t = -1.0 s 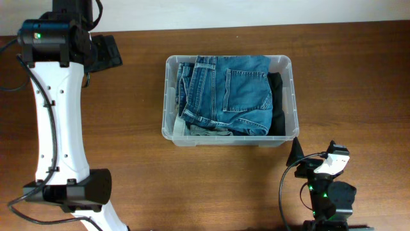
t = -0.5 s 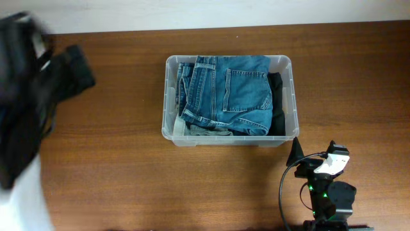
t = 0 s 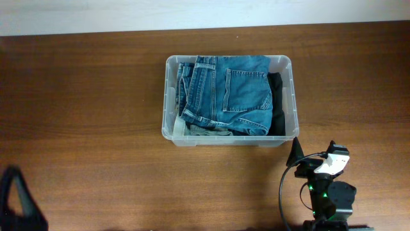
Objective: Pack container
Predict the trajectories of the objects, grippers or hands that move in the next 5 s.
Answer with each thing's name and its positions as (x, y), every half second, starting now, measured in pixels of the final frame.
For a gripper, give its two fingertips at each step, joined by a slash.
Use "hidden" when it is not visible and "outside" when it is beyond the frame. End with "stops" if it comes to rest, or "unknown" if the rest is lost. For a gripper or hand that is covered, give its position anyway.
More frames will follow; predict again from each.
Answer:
robot's left gripper: outside/(25, 165) outside/(26, 198) outside/(37, 230) (19, 185)/(71, 171) (73, 132)/(112, 124) (94, 138)/(130, 136) (92, 148)/(127, 143) (91, 153)/(127, 147) stops

